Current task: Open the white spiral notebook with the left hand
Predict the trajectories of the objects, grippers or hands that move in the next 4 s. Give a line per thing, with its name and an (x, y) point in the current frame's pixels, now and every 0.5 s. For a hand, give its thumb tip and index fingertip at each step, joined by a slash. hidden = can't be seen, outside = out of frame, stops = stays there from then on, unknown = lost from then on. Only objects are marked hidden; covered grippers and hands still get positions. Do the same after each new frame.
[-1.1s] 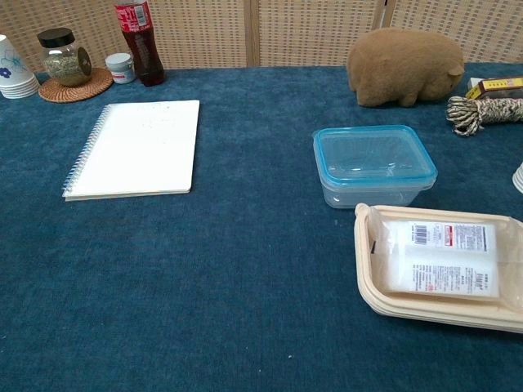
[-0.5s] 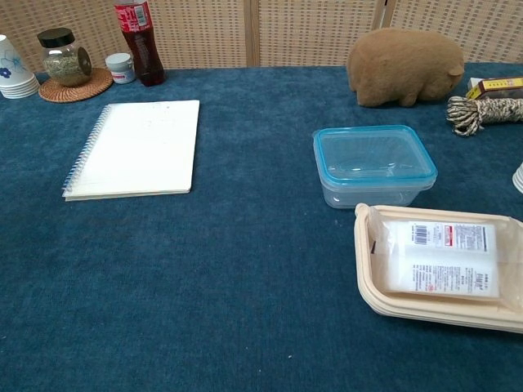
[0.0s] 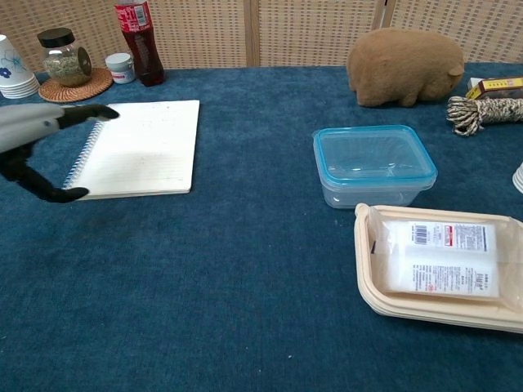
white spiral notebook: (139, 149) (139, 149) (139, 149) (137, 143) (127, 132) (100, 120) (83, 126) (85, 138) (85, 138)
left robot hand: (88, 191)/(119, 115) (161, 198)/(186, 131) (175, 193)/(195, 129) (174, 178)/(185, 111) (139, 142)/(131, 70) (47, 106)/(13, 28) outside outside outside

